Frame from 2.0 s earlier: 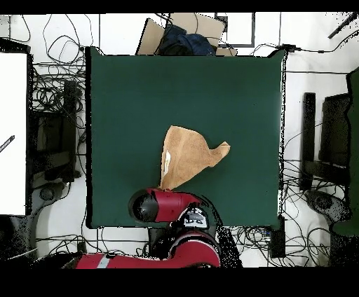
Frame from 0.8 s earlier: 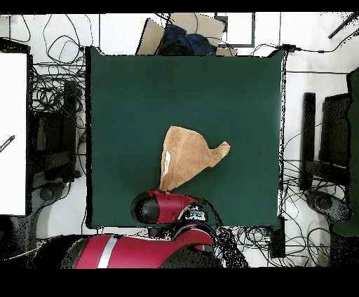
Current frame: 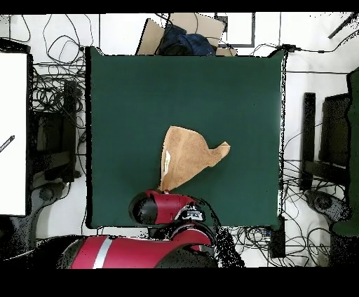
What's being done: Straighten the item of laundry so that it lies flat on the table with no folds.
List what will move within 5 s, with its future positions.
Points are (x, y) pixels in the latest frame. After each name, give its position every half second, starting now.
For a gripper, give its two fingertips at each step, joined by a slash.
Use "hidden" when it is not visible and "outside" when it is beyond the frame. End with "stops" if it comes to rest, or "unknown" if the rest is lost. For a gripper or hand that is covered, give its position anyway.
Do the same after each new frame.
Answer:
tan towel: (187, 154) (187, 154) (186, 153) (185, 151) (178, 148) (168, 143) (158, 136) (156, 132) (156, 131) (145, 128) (139, 127)
gripper: (161, 194)/(161, 194) (155, 190)/(155, 190) (150, 182)/(150, 182) (146, 175)/(146, 175) (133, 161)/(133, 161) (121, 139)/(121, 139) (115, 122)/(115, 122) (121, 119)/(121, 119) (124, 121)/(124, 121) (118, 131)/(119, 131) (116, 132)/(116, 132)

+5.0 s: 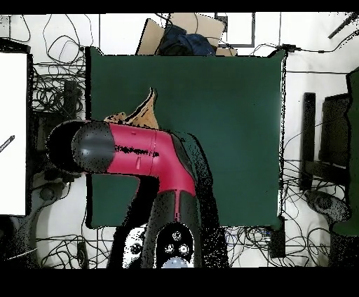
tan towel: (139, 127) (139, 127) (144, 128) (157, 134) (164, 137) (164, 138) (163, 139) (170, 141) (173, 141) (175, 142) (175, 143)
gripper: (116, 132)/(116, 132) (123, 132)/(123, 132) (134, 139)/(134, 139) (155, 145)/(155, 145) (166, 144)/(166, 144) (162, 145)/(163, 145) (168, 147)/(168, 147) (183, 150)/(183, 150) (189, 149)/(190, 149) (194, 151)/(194, 151) (197, 157)/(197, 157)

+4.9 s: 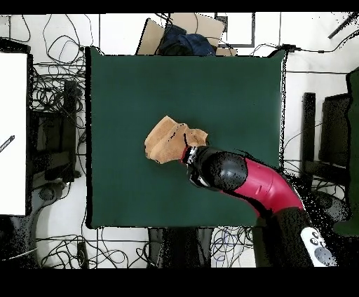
tan towel: (175, 143) (175, 143) (178, 145) (187, 150) (191, 152) (206, 153) (232, 158) (248, 166) (226, 165) (213, 162) (210, 162)
gripper: (195, 155)/(196, 155) (197, 160)/(197, 160) (204, 165)/(204, 165) (214, 164)/(214, 164) (216, 165)/(216, 165) (233, 169)/(233, 169) (257, 178)/(257, 178) (260, 188)/(260, 188) (211, 183)/(211, 183) (182, 177)/(182, 177) (179, 182)/(179, 182)

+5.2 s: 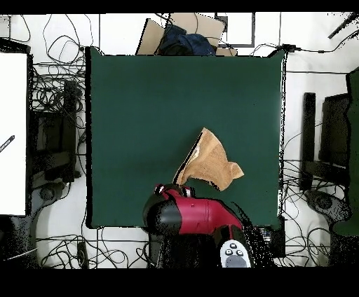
gripper: (177, 186)/(178, 186) (170, 190)/(181, 191) (169, 192)/(180, 194) (178, 190)/(189, 193) (184, 187)/(195, 191) (186, 181)/(197, 185) (187, 168)/(198, 171) (188, 159)/(199, 162) (189, 155)/(199, 158) (189, 154)/(200, 157) (190, 153)/(201, 156)

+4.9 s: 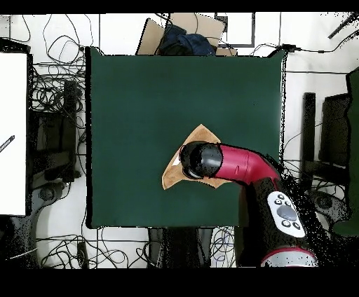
gripper: (191, 155)/(201, 157) (189, 149)/(200, 151) (190, 149)/(200, 151) (190, 149)/(201, 151) (192, 147)/(203, 149) (188, 143)/(199, 145) (180, 132)/(192, 133) (175, 127)/(186, 128) (173, 130)/(184, 131) (178, 130)/(189, 131) (183, 130)/(193, 131)

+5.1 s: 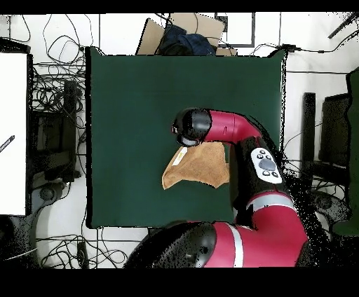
tan towel: (202, 160) (202, 160) (202, 160) (202, 160) (202, 160) (201, 160) (200, 159) (199, 158) (194, 155) (185, 147) (178, 143)
gripper: (182, 130)/(192, 131) (179, 132)/(189, 134) (175, 141)/(186, 142) (177, 148)/(187, 150) (175, 152)/(185, 154) (175, 152)/(184, 154) (182, 153)/(182, 153) (181, 153)/(181, 153) (174, 150)/(174, 150) (161, 141)/(161, 141) (150, 135)/(150, 135)

